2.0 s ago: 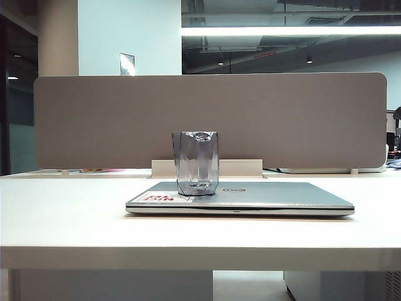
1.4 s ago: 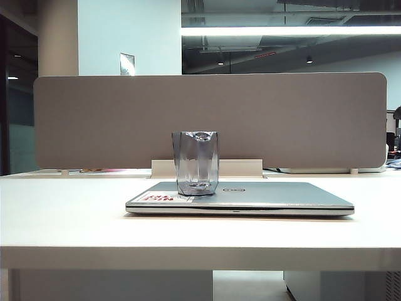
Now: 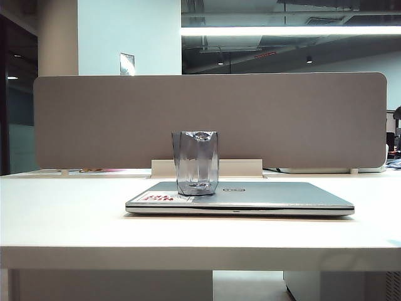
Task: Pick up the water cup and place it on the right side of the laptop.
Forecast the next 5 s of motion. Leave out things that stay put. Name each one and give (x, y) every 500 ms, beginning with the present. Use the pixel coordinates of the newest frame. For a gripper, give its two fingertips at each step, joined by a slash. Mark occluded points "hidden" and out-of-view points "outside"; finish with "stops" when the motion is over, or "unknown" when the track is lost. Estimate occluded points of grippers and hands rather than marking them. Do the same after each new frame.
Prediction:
clear cup with handle: (196, 163) (196, 163) (196, 163) (196, 163) (197, 163) (200, 162) (206, 162) stops
robot's right gripper: outside (332, 68)/(333, 68) (236, 113)/(237, 114) (195, 139)/(195, 139) (179, 143)/(180, 143) (206, 147)/(207, 147) (233, 149)/(234, 149) (231, 163)/(232, 163) (233, 167)/(244, 168) (232, 156)/(247, 157) (232, 159)/(254, 161)

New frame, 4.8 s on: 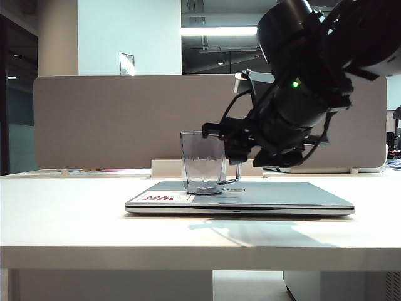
clear cup with handle: (207, 162) (207, 162) (210, 162) (217, 162) (217, 163) (228, 137) (267, 119) (345, 121) (375, 131) (370, 158) (380, 165)
robot's right gripper: (233, 160)/(256, 162) (226, 168)/(249, 170) (240, 167)/(261, 169) (245, 160)/(257, 162) (249, 159)/(253, 159) (254, 138)/(256, 138) (301, 110)/(303, 110) (386, 114)/(388, 114) outside outside outside

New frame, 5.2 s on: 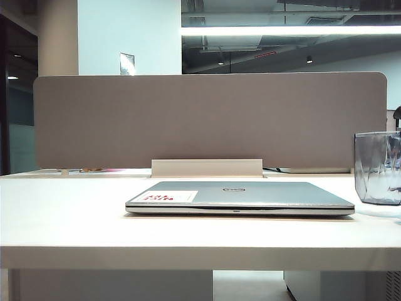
clear cup with handle: (383, 167) (380, 175) (377, 178) stops
robot's right gripper: outside outside outside outside outside outside outside (395, 115)/(396, 116) outside outside outside

